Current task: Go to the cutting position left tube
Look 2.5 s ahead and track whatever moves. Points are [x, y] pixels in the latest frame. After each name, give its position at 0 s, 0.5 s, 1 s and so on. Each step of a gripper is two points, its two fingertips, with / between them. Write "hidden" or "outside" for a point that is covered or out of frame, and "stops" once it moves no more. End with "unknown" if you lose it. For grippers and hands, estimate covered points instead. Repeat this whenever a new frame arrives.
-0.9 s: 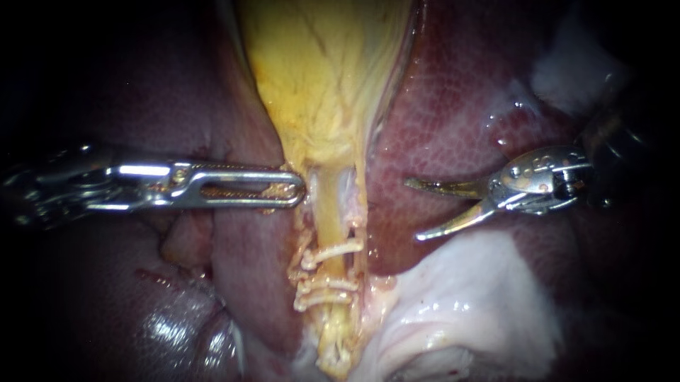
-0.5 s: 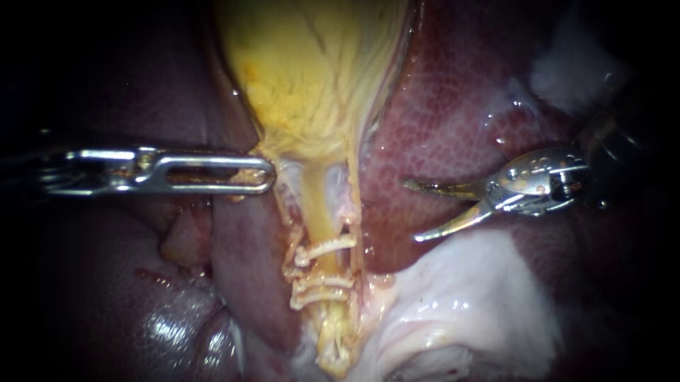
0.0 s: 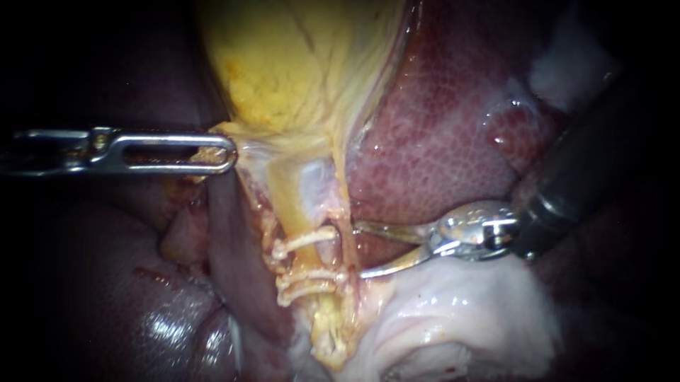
left gripper: [235, 151]/[235, 156] [233, 151]/[233, 156] [233, 151]/[233, 156] [240, 149]/[240, 155] [247, 149]/[247, 154] [251, 149]/[251, 154]
right gripper: [354, 225]/[360, 275] [316, 249]/[317, 294] [308, 256]/[296, 291] [294, 264]/[278, 296] [280, 268]/[261, 298] [272, 265]/[251, 296]

